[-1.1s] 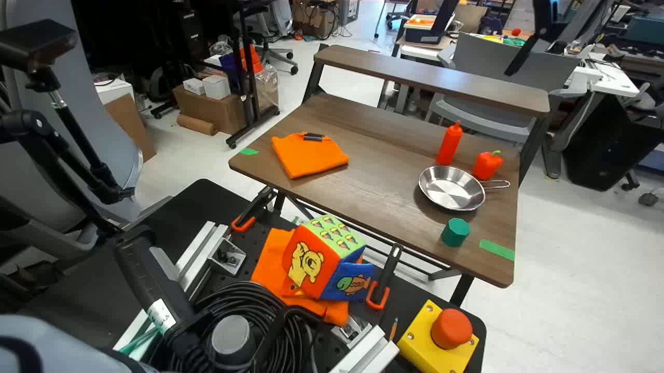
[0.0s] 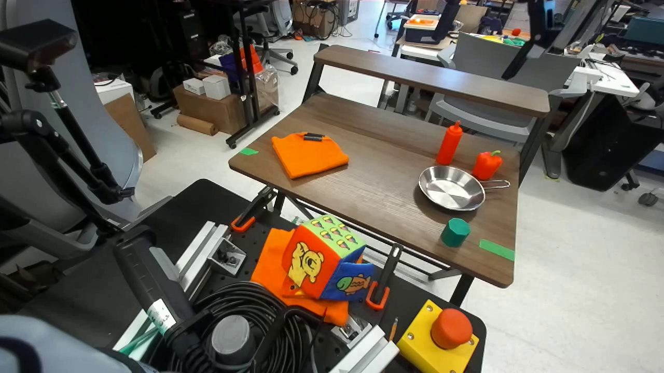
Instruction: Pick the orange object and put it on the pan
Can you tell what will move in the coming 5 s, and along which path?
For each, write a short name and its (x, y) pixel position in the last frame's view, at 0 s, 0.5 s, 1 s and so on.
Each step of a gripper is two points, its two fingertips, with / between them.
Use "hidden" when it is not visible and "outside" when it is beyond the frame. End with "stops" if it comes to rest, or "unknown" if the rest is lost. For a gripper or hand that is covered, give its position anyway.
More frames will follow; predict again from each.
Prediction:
orange squeeze bottle: (449, 145) (449, 145) (449, 145) (449, 145) (449, 145) (450, 145) (455, 141) (467, 113) (463, 111) (457, 137) (451, 164)
gripper: (506, 77)/(441, 43) (516, 81)/(465, 55) (503, 94)/(464, 71) (494, 111)/(460, 90) (478, 130)/(448, 110) (465, 141)/(441, 126) (460, 144)/(448, 137) (479, 105)/(465, 99) (472, 110)/(456, 103) (458, 141)/(442, 133) (460, 163)/(446, 155)

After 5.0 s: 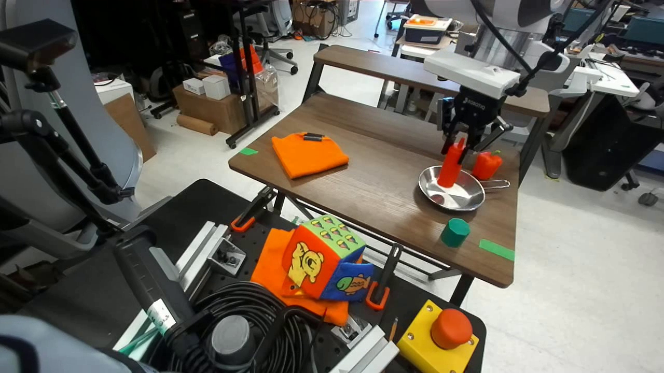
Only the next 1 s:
orange squeeze bottle: (451, 164) (451, 178) (452, 178)
gripper: (460, 163)/(446, 155) (460, 176)/(447, 167) (475, 171)/(443, 151)

